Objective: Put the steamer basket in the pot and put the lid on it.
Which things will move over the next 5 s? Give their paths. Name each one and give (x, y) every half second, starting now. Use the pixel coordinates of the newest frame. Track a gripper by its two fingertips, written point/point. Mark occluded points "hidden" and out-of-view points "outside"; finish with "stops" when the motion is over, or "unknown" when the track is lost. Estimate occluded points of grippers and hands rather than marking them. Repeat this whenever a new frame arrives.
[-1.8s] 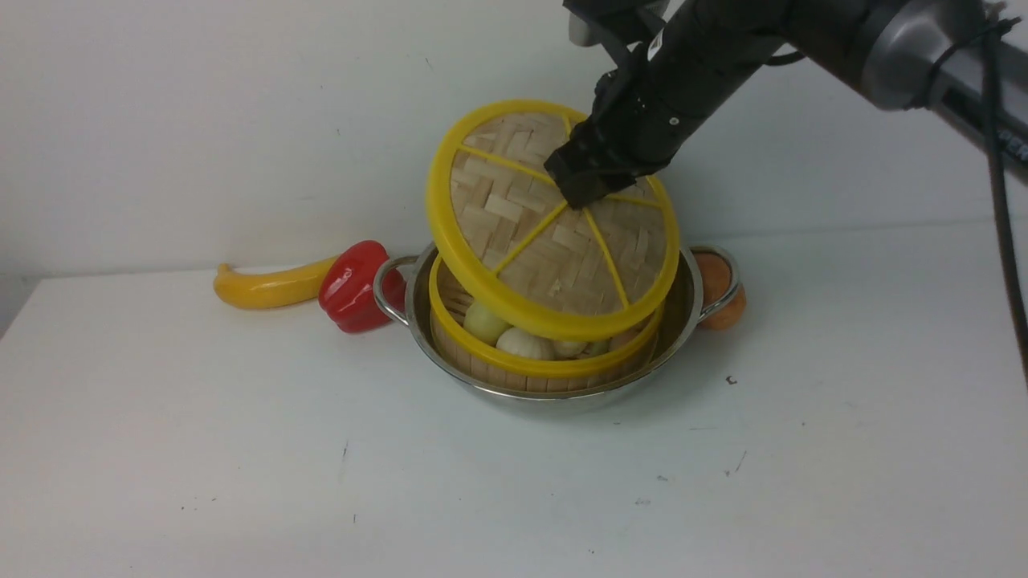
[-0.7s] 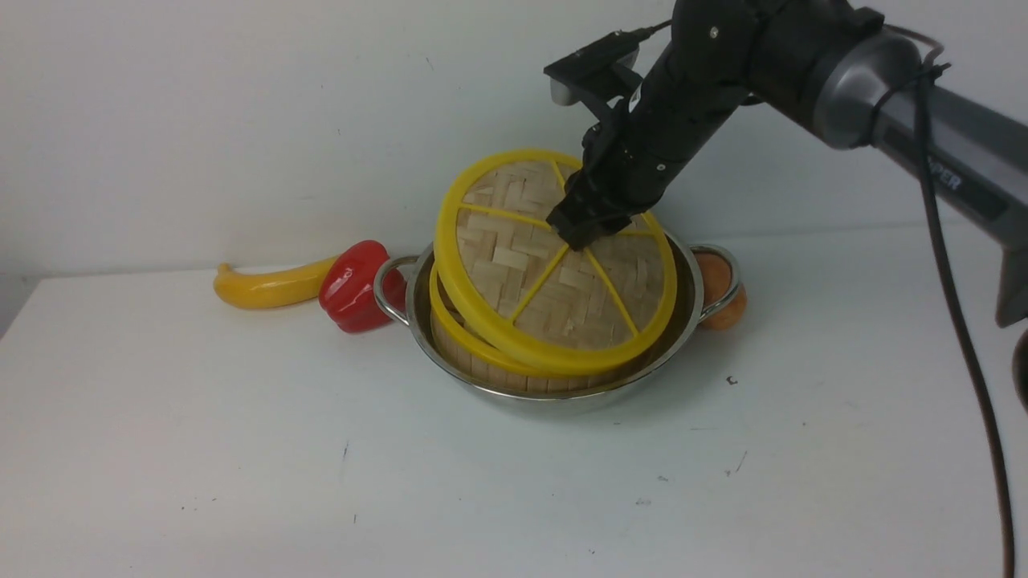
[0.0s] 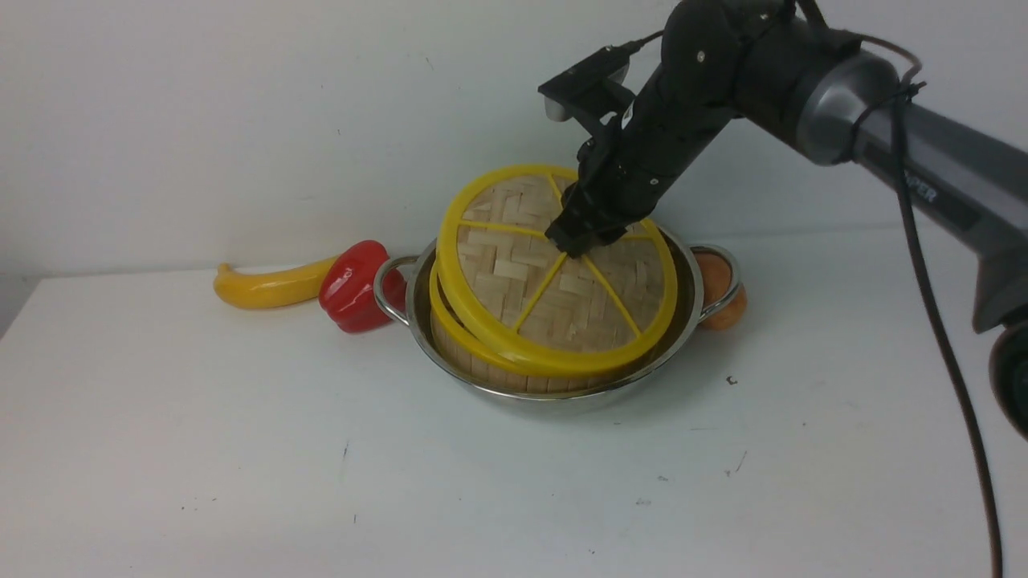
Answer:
woven bamboo lid with yellow rim: (556, 270) (552, 252) (548, 234) (552, 248) (556, 261) (558, 270) (554, 263) (550, 256) (547, 252) (546, 193) (561, 206)
robot's right gripper: (567, 250)/(578, 241) (562, 220)/(572, 211) (561, 217)/(572, 208) (561, 213)/(573, 205) (580, 218)/(593, 210) (570, 241)/(582, 234) (560, 244)/(572, 237) (563, 237)/(574, 229) (557, 234)/(568, 226) (565, 187)/(577, 179) (568, 183)/(581, 176)

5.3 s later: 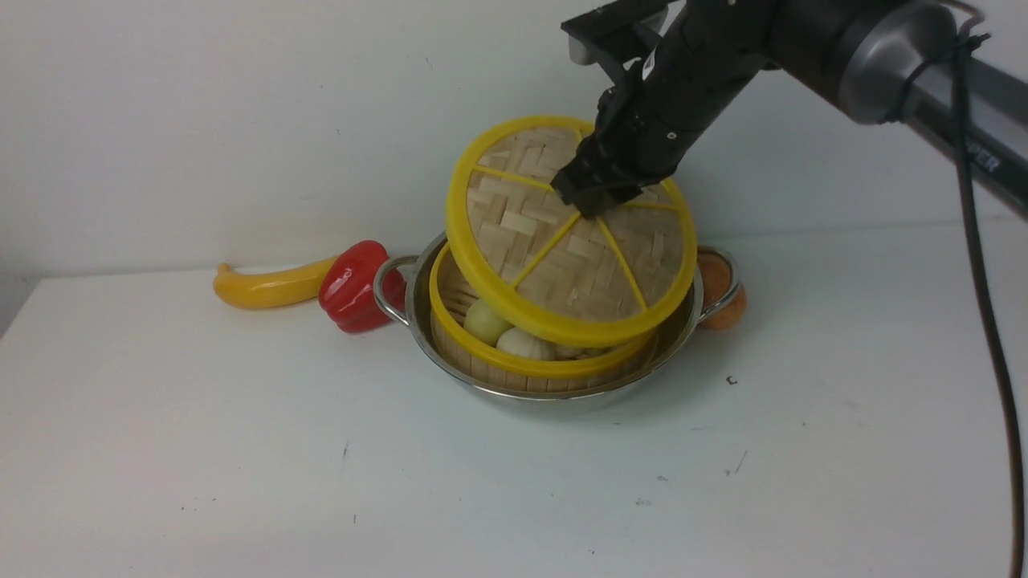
woven bamboo lid with yellow rim: (572, 230) (551, 275) (552, 272) (552, 270) (553, 274) (553, 280) (552, 281) (550, 281) stops
robot's right gripper: (582, 211)/(595, 203) (562, 249)/(574, 242) (567, 260)/(578, 252) (559, 239)/(570, 231) (553, 251)/(563, 243) (555, 257)/(565, 250) (550, 255)/(560, 247) (548, 254)/(558, 246) (543, 253)/(553, 245) (540, 250)/(549, 242) (536, 249)/(545, 240)

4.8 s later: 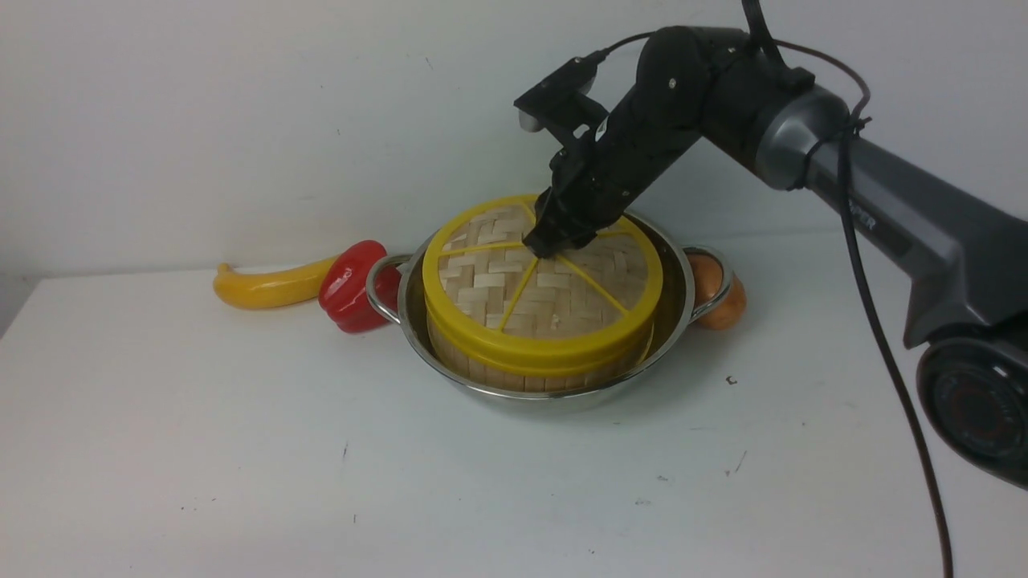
robot's right gripper: (536, 249)/(545, 240) (537, 251)/(546, 243) (539, 255)/(549, 247) (541, 168)/(574, 142) outside outside (728, 3)/outside outside outside outside outside

